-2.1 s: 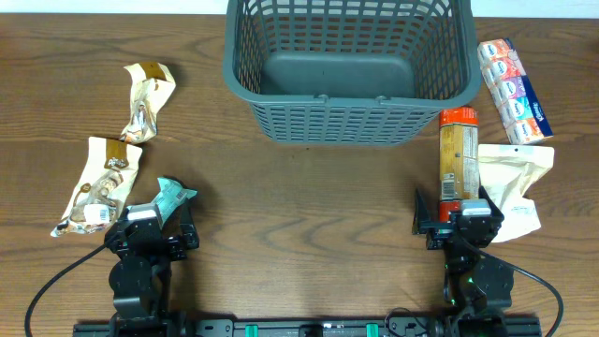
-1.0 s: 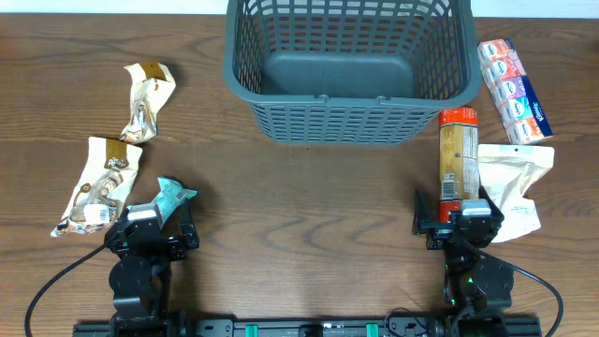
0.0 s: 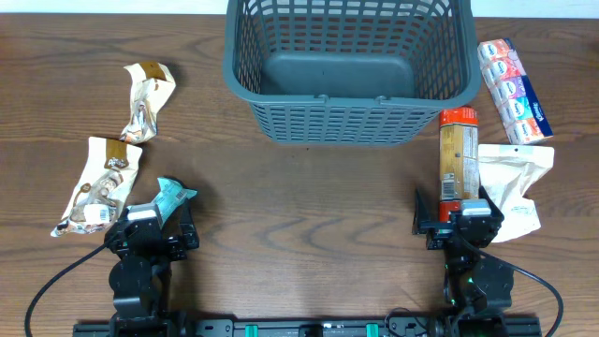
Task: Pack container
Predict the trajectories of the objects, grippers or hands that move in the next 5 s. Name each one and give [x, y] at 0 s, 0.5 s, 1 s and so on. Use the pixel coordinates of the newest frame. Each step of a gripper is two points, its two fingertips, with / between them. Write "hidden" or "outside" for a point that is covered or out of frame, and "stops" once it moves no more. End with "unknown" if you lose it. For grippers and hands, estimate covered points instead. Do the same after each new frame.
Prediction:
orange spaghetti packet: [460, 169] [460, 169] [460, 169] [460, 169] [460, 169] [460, 169] [460, 169] [460, 169] [460, 169] [463, 168] [474, 152]
robot's right gripper: [424, 191]/[475, 189] [424, 188]/[473, 189] [466, 176]/[520, 189] [494, 162]/[550, 177] [483, 154]/[533, 163] [469, 142]/[515, 145] [447, 140]/[489, 140] [445, 150]/[486, 152] [444, 155]/[485, 159] [460, 156]/[469, 157] [468, 150]/[469, 151]

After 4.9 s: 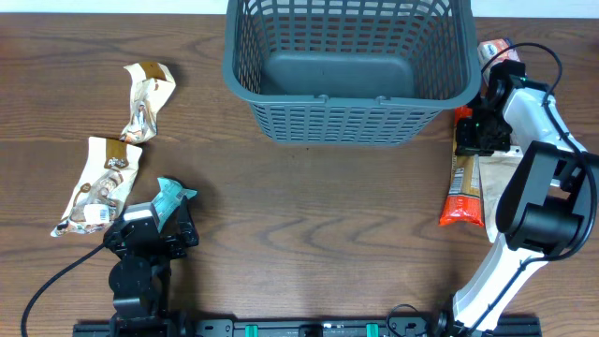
orange spaghetti packet: [465, 165] [508, 101] [502, 70] hidden [363, 54] [358, 68] [350, 90] [342, 112] stops
robot's right gripper: [467, 152]/[468, 153] [522, 87]/[523, 88] [518, 42]/[520, 41] outside [360, 29]/[361, 28] [358, 72]/[358, 71] [351, 86]/[362, 64] outside [550, 31]/outside [532, 66]/[577, 60] [504, 98]/[543, 95]

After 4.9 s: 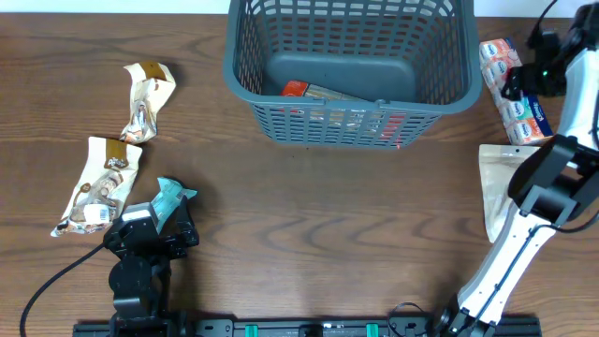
colourful tissue multipack: [515, 92] [514, 92] [511, 90] [453, 63] [395, 35] [355, 32] [342, 66] stops
robot's right gripper: [508, 94]/[547, 91] [495, 107]/[532, 106] [507, 106]/[512, 106] [542, 26]/[551, 25] outside [356, 52]/[359, 45] [350, 90]/[361, 55] outside [564, 55]/outside [507, 129]/[550, 144] [486, 180]/[533, 195]

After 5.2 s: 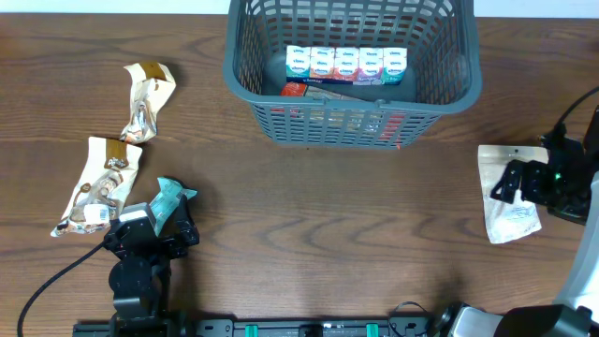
plain cream pouch: [512, 191] [512, 191] [512, 191] [507, 189] [502, 188] [525, 98] [494, 23] [360, 47] [347, 77] [342, 85] [341, 87]
robot's left gripper: [131, 211]/[180, 200] [131, 211]/[180, 200] [131, 211]/[180, 200] [131, 211]/[180, 200] [131, 211]/[180, 200] [131, 211]/[180, 200] [131, 211]/[180, 200] [131, 211]/[180, 200] [131, 211]/[180, 200] [132, 214]/[180, 201] [112, 196]/[165, 179]
robot's right gripper: [503, 194]/[557, 211] [516, 183]/[569, 195] [506, 177]/[554, 186] [491, 189]/[531, 198] [501, 189]/[507, 191] [528, 92]/[532, 93] outside [367, 45]/[368, 40] [351, 98]/[354, 75] [357, 60]/[376, 11] [521, 21]/[582, 8]

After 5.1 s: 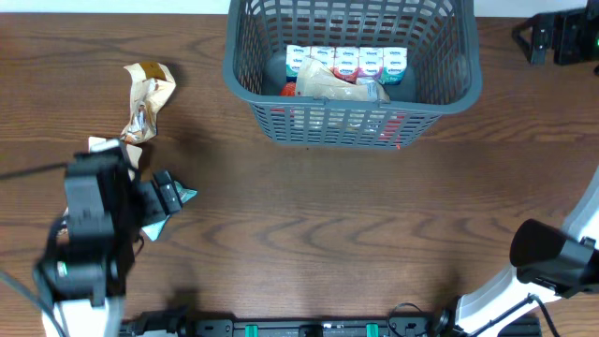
small teal packet: [163, 208] [163, 208] [163, 208] [163, 208] [163, 208] [163, 208] [164, 208] [168, 198] [168, 129] [241, 57] [297, 63]
robot's left gripper: [111, 195]/[166, 178] [118, 201]/[173, 190] [123, 178]/[175, 184] [135, 190]/[182, 198] [137, 202]/[182, 208] [142, 201]/[185, 208] [157, 206]/[177, 209] [177, 208]/[179, 208] [160, 128]/[162, 128] [239, 38]/[241, 39] [311, 59]/[313, 60]
robot's right gripper: [521, 34]/[578, 29] [468, 103]/[508, 111] [443, 127]/[481, 134] stops

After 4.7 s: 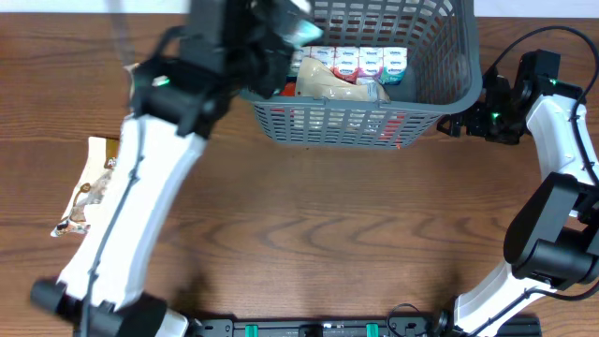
colourful tissue multipack: [346, 66] [346, 66] [343, 67] [343, 67] [343, 67] [339, 73] stops
plain cream pouch: [341, 87] [341, 87] [342, 93] [342, 93] [342, 93] [342, 100] stops
small teal packet: [290, 37] [301, 81] [289, 112] [289, 114] [289, 114] [289, 124] stops
robot's left gripper: [288, 44]/[290, 45] [312, 63]/[313, 66] [304, 61]/[315, 82] [289, 53]/[303, 78] [283, 54]/[297, 78] [269, 82]/[284, 104] [263, 47]/[285, 71] [217, 11]/[252, 39] [85, 41]/[151, 51] [56, 85]/[111, 79] [99, 110]/[144, 108]

